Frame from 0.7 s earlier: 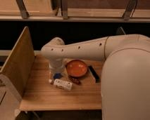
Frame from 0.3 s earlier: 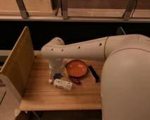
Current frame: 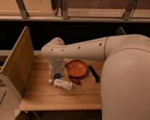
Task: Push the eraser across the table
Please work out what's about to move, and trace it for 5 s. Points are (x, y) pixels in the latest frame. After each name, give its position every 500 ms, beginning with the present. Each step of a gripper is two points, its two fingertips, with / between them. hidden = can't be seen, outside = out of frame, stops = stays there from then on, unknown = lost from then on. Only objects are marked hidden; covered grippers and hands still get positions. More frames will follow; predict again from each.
robot's right gripper: (52, 79)/(67, 77) (54, 79)/(65, 78) (59, 78)/(60, 78) (67, 71)/(68, 71) (72, 70)/(73, 70) (71, 71)/(72, 71) (85, 80)/(86, 80) (89, 78)/(90, 78) (90, 78)/(91, 78) (85, 78)/(86, 78) (88, 80)/(88, 80)

